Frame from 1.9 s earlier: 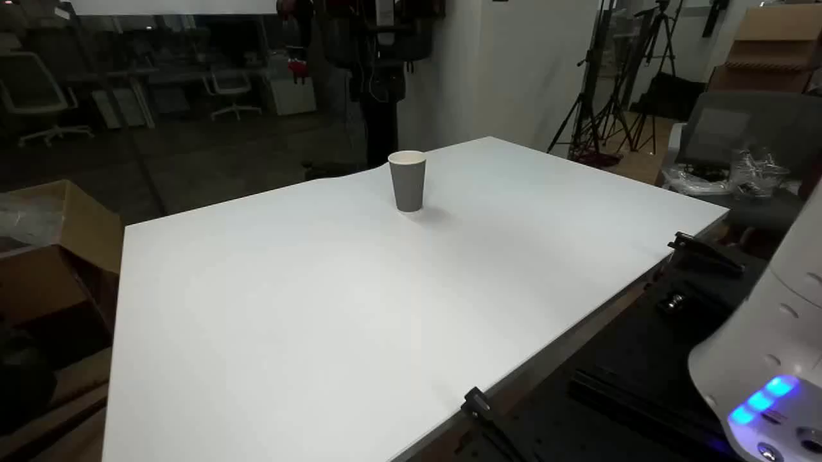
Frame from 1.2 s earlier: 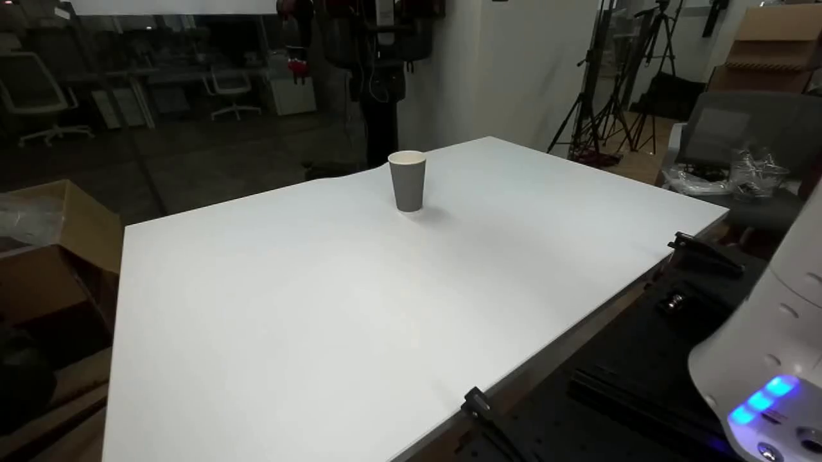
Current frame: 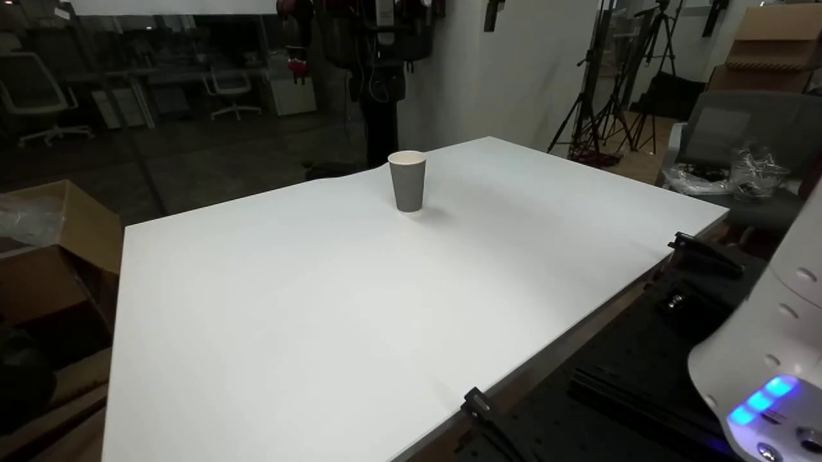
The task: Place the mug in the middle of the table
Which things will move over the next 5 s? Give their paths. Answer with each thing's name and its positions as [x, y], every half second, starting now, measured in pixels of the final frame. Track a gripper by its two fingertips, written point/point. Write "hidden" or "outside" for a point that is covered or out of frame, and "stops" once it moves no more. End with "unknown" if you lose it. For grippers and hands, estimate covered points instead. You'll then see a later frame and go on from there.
gripper: [486, 31]/[433, 27] [475, 44]/[424, 40] [451, 71]/[410, 65] [448, 85]/[410, 80] [451, 113]/[411, 111] [452, 116]/[413, 114] [463, 137]/[424, 135] [467, 143]/[428, 141] [474, 148]/[436, 148] [468, 145]/[430, 144] [451, 136]/[415, 135]

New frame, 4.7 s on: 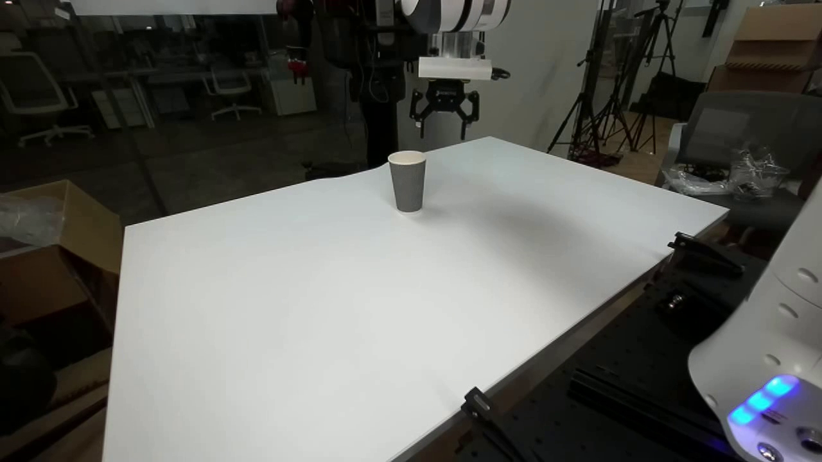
gray paper cup: [407, 181] [407, 181] [407, 181] [407, 181] [402, 181] [400, 181] [400, 182] [401, 183] [405, 196] [410, 210] [412, 211]
gripper: [461, 138]/[424, 136] [445, 142]/[409, 141] [438, 160]/[403, 160] [434, 169]/[407, 169] [421, 168]/[413, 168] [417, 167]/[416, 167] [417, 167]/[416, 167] [419, 171]/[417, 171] [421, 184]/[419, 184] [433, 198]/[431, 198] [434, 198]/[433, 198]

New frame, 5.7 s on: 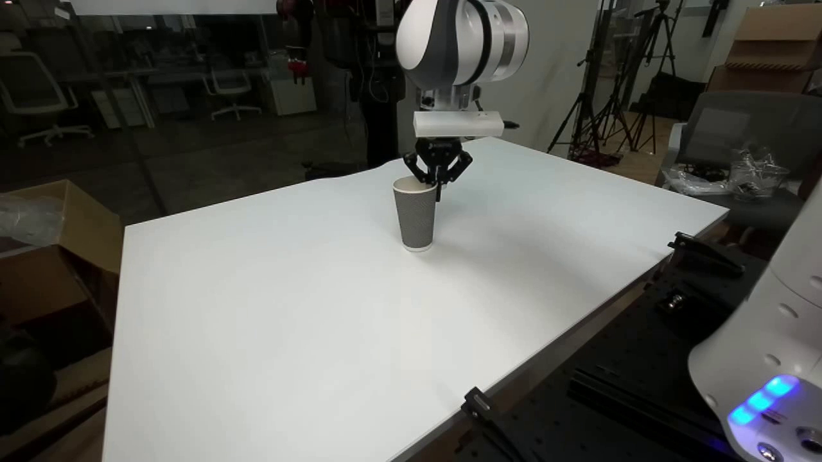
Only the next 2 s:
gripper: [435, 198]/[433, 198] [457, 216]/[434, 219] [467, 202]/[425, 208] [450, 165]/[407, 173] [441, 147]/[397, 153]

